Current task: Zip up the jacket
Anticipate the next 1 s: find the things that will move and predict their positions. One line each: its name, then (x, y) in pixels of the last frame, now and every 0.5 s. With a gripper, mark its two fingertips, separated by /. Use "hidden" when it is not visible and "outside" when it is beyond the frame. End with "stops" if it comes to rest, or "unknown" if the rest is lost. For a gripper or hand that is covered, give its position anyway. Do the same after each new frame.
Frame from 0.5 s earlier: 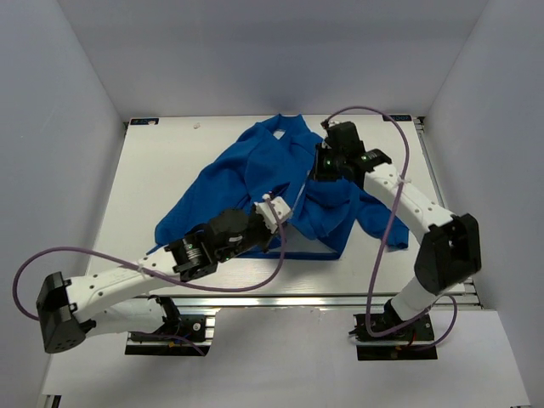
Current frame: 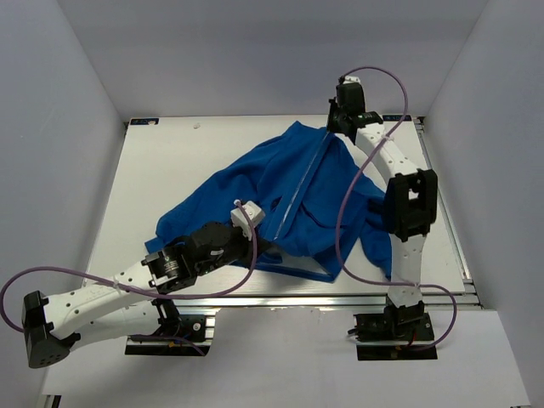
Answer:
zipper pull: (328, 131) (336, 118) (328, 132)
robot's left gripper: (270, 245)/(270, 245) (264, 251)/(267, 253) (253, 239)/(279, 250)
robot's right gripper: (334, 124)/(334, 124) (342, 104)/(342, 104) (354, 89)/(380, 90)

